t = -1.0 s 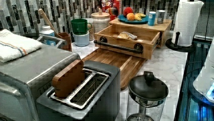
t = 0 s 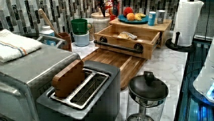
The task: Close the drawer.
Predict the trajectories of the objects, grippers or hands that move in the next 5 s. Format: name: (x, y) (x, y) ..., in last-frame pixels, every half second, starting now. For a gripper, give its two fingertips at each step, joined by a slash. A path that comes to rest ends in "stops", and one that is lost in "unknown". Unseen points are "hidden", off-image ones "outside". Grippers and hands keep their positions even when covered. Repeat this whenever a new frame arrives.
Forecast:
wooden drawer with black handle: (128, 40) (128, 40) (128, 40) (128, 40) (128, 40) (131, 38) (133, 36) (137, 33) (140, 30) stops
black robot gripper: (104, 17)/(120, 13) (100, 30)/(114, 25) (100, 44)/(103, 40) (106, 47)/(109, 44) (113, 50)/(114, 47) (116, 48)/(117, 46) (117, 46)/(118, 44) (121, 43)/(122, 40) (126, 38)/(127, 36) stops

